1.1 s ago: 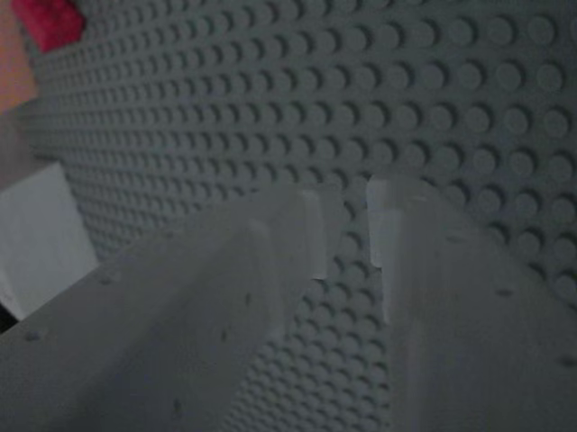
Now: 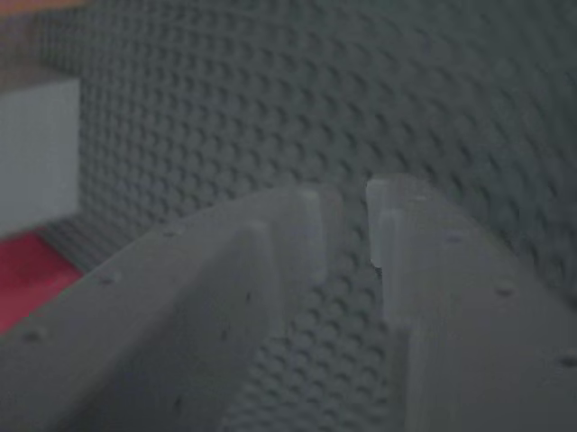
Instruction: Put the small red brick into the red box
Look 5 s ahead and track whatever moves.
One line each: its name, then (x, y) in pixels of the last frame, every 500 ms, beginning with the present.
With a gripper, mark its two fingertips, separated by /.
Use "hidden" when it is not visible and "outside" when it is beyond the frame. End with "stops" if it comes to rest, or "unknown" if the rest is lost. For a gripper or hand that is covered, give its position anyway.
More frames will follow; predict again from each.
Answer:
small red brick: hidden (315, 128) (293, 156) (282, 176) (294, 174) (307, 172) (309, 172) (327, 159) (422, 91) (518, 23) hidden
white robot gripper: (337, 225)/(371, 220) (268, 222)/(371, 220) (199, 222)/(371, 220) (173, 223)/(372, 220) (214, 224)/(373, 220) (254, 225)/(374, 220) (262, 225)/(374, 220) (269, 225)/(373, 220) (303, 225)/(372, 220) (337, 225)/(371, 220) (339, 225)/(371, 220)

